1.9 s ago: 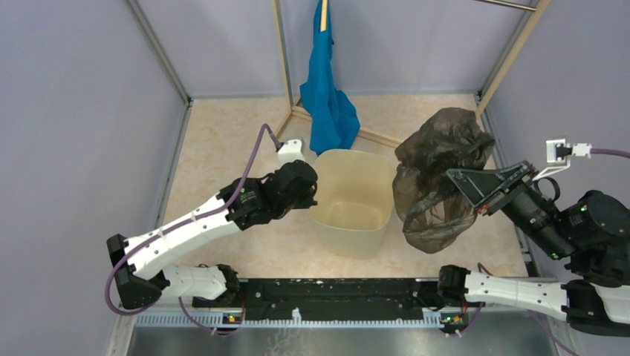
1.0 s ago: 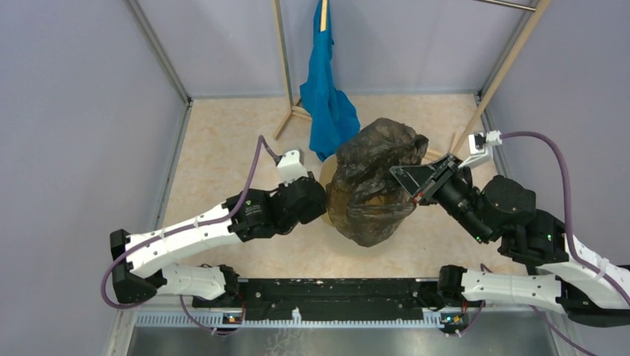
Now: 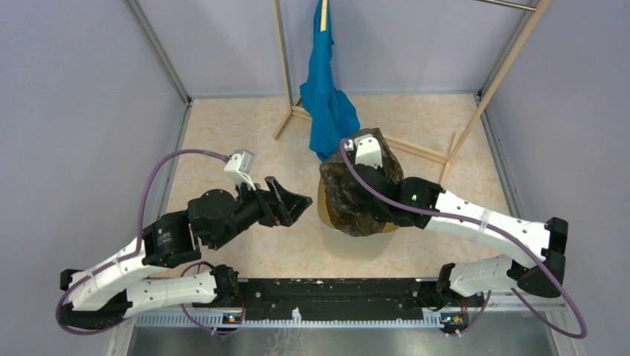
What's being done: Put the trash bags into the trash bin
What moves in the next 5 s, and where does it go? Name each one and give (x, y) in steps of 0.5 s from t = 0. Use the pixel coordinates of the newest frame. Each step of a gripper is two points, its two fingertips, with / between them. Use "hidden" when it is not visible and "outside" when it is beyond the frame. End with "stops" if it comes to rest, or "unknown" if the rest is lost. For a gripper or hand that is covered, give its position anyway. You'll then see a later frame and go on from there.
dark translucent trash bag: (359, 183) (356, 192) (356, 187) (358, 186) (362, 187) (363, 192) (363, 197) (362, 203) (359, 203) (358, 200) (359, 193)
robot's left gripper: (287, 196)/(310, 199) (290, 197)/(314, 201) (305, 181)/(331, 188) (315, 186)/(341, 192) (338, 183)/(360, 190) (331, 173)/(360, 185) (345, 126)/(367, 131) (355, 159)/(362, 161) (347, 166)/(365, 171) (319, 150)/(342, 160) (337, 193)/(352, 200)
robot's right gripper: (363, 182)/(363, 182) (349, 200)/(349, 200) (355, 183)/(355, 183) (354, 194)/(354, 194) (361, 177)/(361, 177) (372, 188)/(372, 188) (368, 204)/(368, 204) (368, 187)/(368, 187) (366, 179)/(366, 179) (361, 177)/(361, 177) (353, 161)/(353, 161)

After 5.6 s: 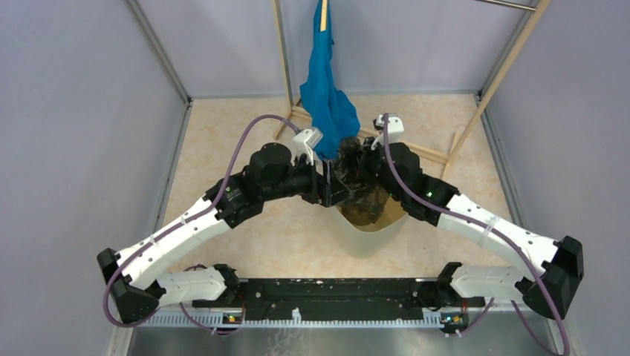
dark translucent trash bag: (361, 184) (364, 186) (366, 188) (369, 183) (371, 176) (364, 178) (352, 178) (354, 182) (357, 187) stops
cream plastic trash bin: (367, 206) (369, 204) (371, 203) (372, 198) (373, 191) (368, 189) (358, 185) (362, 191) (367, 200) stops
robot's left gripper: (334, 186)/(352, 193) (327, 176)/(345, 185) (316, 187)/(330, 188) (323, 173)/(327, 173) (331, 163)/(331, 163) (330, 153)/(330, 153) (322, 151)/(322, 151) (340, 154)/(340, 154) (331, 144)/(339, 154) (298, 129)/(323, 145) (335, 162)/(350, 177)
robot's right gripper: (353, 153)/(353, 153) (362, 163)/(362, 163) (367, 168)/(367, 168) (371, 170)/(372, 170) (369, 173)/(369, 173) (362, 177)/(362, 177) (354, 180)/(354, 180) (352, 180)/(352, 180) (354, 178)/(354, 178) (360, 177)/(360, 177) (360, 176)/(360, 176)

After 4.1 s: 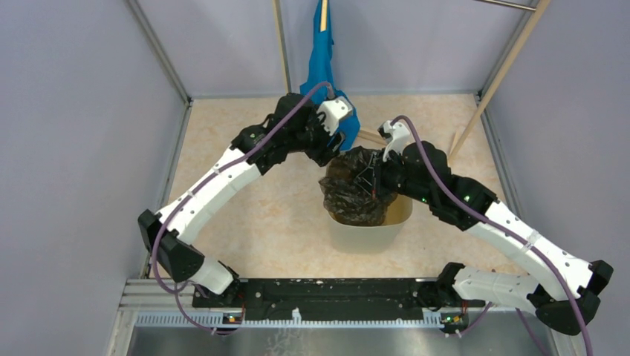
robot's left gripper: (325, 137)/(338, 153) (302, 139)/(324, 156) (337, 163)/(352, 177) (350, 181)/(356, 189) (345, 184)/(355, 193) (347, 190)/(347, 190) (337, 189)/(337, 189) (319, 186)/(319, 186) (307, 193)/(307, 193) (315, 213)/(315, 213) (319, 221)/(319, 221)
robot's right gripper: (356, 177)/(356, 177) (361, 177)/(361, 177) (359, 176)/(359, 176) (359, 174)/(359, 174) (359, 174)/(359, 174) (358, 176)/(366, 172) (369, 181)/(387, 173) (380, 178)/(384, 176) (391, 180)/(391, 180) (424, 212)/(424, 212) (418, 228)/(418, 228)

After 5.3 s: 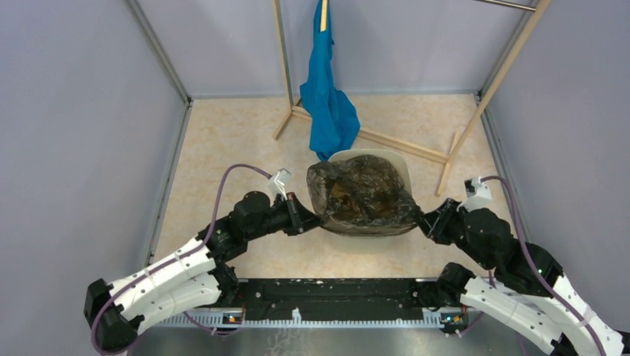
dark translucent trash bag: (362, 196) (363, 199) (364, 199) (364, 199) (369, 193) (368, 190) stops
robot's right gripper: (416, 216)/(420, 217) (427, 203)/(453, 189) (356, 198)/(374, 180) (347, 184)/(352, 180) (363, 138)/(363, 138) (358, 130)/(364, 127) (382, 149)/(411, 135) (397, 171)/(404, 168) (411, 147)/(411, 147) (413, 167)/(416, 167) (412, 177)/(431, 178)

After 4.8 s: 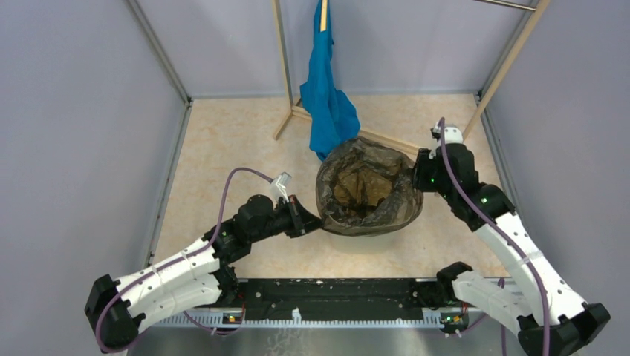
dark translucent trash bag: (368, 187) (369, 188) (368, 188) (367, 188) (366, 189) (364, 191) (363, 190) (355, 190) (345, 191) (334, 192) (331, 192)
cream plastic trash bin: (367, 201) (367, 201) (367, 201) (367, 201) (367, 201) (367, 201) (366, 201) (357, 200) (347, 199) (336, 198) (333, 198)
robot's left gripper: (325, 222)/(325, 222) (325, 223)/(325, 223) (326, 224)/(326, 224) (326, 224)/(326, 224) (325, 224)/(325, 224) (303, 218)/(315, 215) (300, 192)/(315, 186) (314, 199)/(318, 195) (310, 207)/(310, 207) (302, 208)/(302, 208) (295, 212)/(295, 212)
robot's right gripper: (412, 172)/(420, 173) (421, 176)/(446, 178) (414, 192)/(423, 194) (417, 201)/(417, 201) (407, 213)/(407, 213) (410, 208)/(410, 208) (407, 207)/(408, 208) (401, 206)/(402, 207) (385, 203)/(385, 203) (374, 205)/(375, 205) (383, 190)/(395, 193)

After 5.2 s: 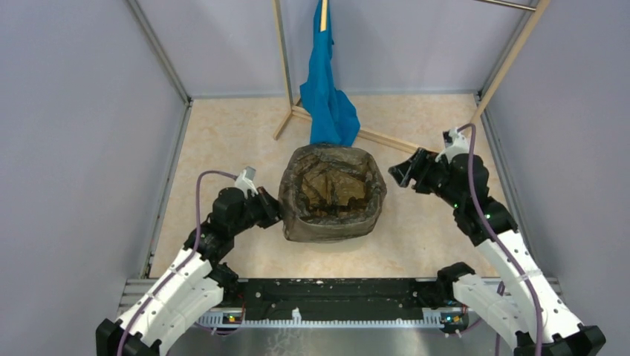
dark translucent trash bag: (332, 193) (331, 191) (332, 192) (336, 193) (339, 194) (339, 196) (340, 196) (340, 197) (336, 197) (324, 194) (310, 191)
cream plastic trash bin: (333, 198) (333, 198) (334, 198) (336, 198) (339, 198) (339, 198) (340, 199) (340, 199) (336, 198) (324, 195) (311, 193)
robot's left gripper: (292, 209)/(293, 209) (257, 199)/(279, 193) (249, 202)/(271, 195) (292, 197)/(297, 193) (300, 202)/(300, 202) (298, 221)/(298, 221) (282, 212)/(287, 210) (278, 221)/(290, 217) (298, 231)/(302, 229) (272, 225)/(282, 219) (231, 221)/(247, 212)
robot's right gripper: (391, 168)/(409, 172) (379, 157)/(393, 163) (374, 171)/(381, 176) (369, 175)/(372, 179) (371, 183)/(371, 183) (372, 192)/(372, 192) (383, 187)/(394, 189) (391, 200)/(403, 201) (376, 217)/(385, 218) (364, 220)/(373, 220) (339, 224)/(349, 222)

